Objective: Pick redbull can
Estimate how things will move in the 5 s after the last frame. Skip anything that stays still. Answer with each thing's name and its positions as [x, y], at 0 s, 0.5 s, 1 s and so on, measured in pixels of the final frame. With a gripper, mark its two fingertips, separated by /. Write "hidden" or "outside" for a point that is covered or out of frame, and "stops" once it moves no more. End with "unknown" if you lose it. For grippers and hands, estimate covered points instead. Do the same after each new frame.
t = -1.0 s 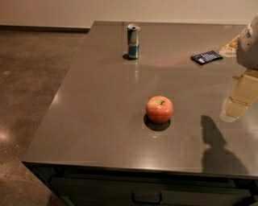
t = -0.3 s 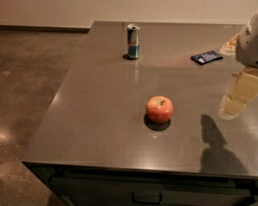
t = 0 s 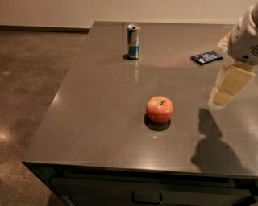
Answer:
robot gripper: [214, 106]/[219, 45] [196, 89]/[213, 35] [182, 73]/[205, 29] [171, 62]/[195, 25] [160, 54]/[183, 23] [148, 51]/[169, 23] [137, 49]/[158, 24] [128, 47]/[149, 24] [124, 46]/[144, 24] [128, 42]/[137, 32] [128, 38]/[134, 32]

